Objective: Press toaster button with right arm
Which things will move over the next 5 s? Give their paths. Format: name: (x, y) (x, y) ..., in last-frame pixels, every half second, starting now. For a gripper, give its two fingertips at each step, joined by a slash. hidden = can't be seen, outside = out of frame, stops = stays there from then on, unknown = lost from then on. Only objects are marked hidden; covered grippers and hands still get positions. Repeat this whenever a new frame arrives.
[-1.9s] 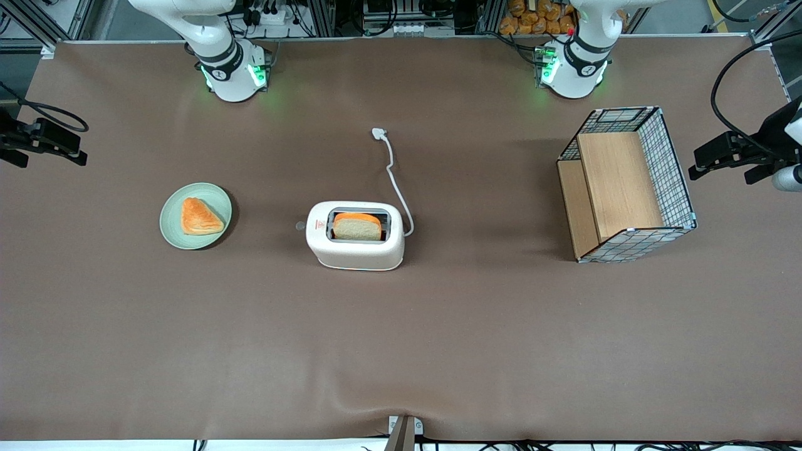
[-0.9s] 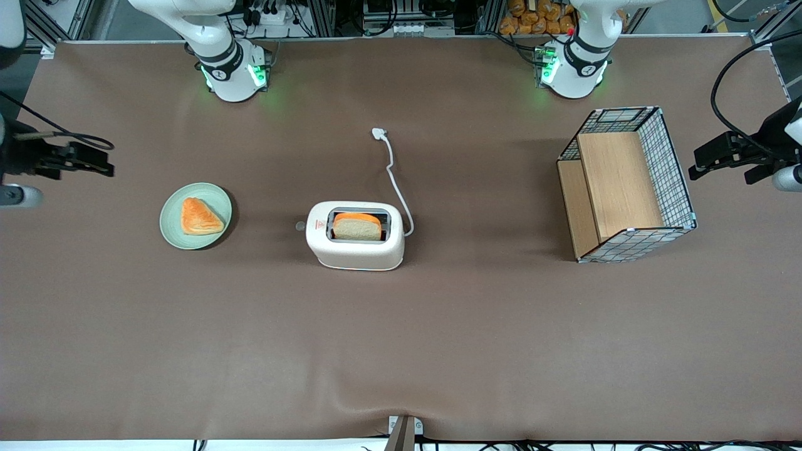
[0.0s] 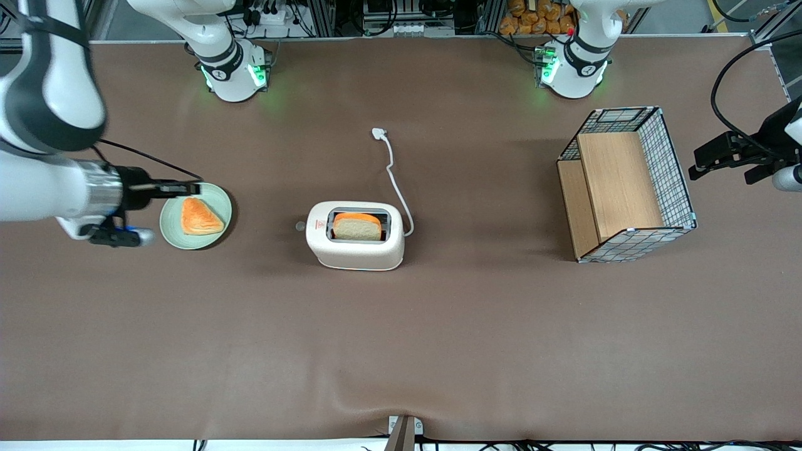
gripper: (199, 189)/(199, 189) (257, 204)/(257, 204) (263, 208)/(263, 208) (272, 215)/(272, 215) (288, 220)/(288, 220) (294, 221)/(294, 221) (297, 224)/(297, 224) (297, 224)/(298, 224) (299, 225)/(299, 225) stops

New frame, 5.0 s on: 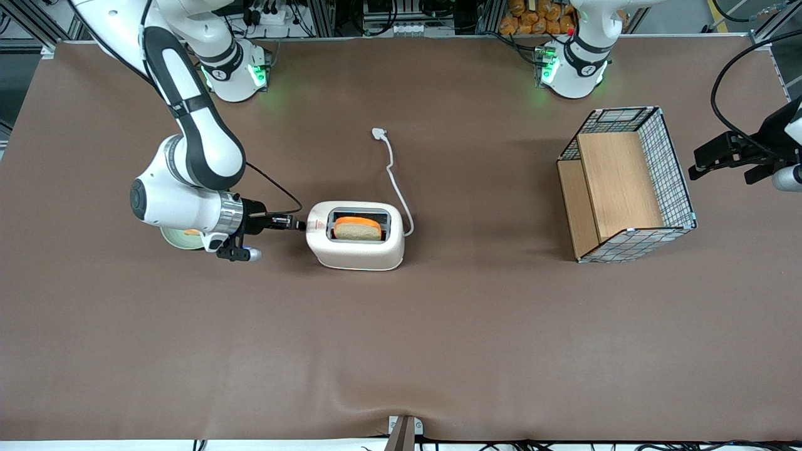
gripper: (304, 226)/(304, 226) (304, 228)/(304, 228) (304, 230)/(304, 230) (304, 232)/(304, 232) (304, 232)/(305, 232) (304, 232)/(304, 232) (304, 232)/(304, 232) (304, 232)/(304, 232) (304, 232)/(304, 232) (303, 230)/(303, 230) (277, 235)/(277, 235)

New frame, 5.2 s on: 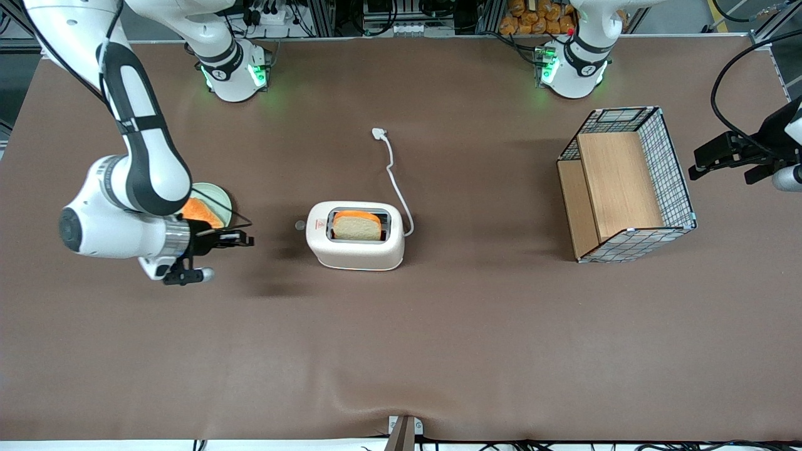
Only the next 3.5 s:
gripper: (248, 242)/(252, 242) (165, 243)/(196, 234) (81, 227)/(125, 219) (27, 169)/(77, 166) (30, 149)/(81, 147) stops

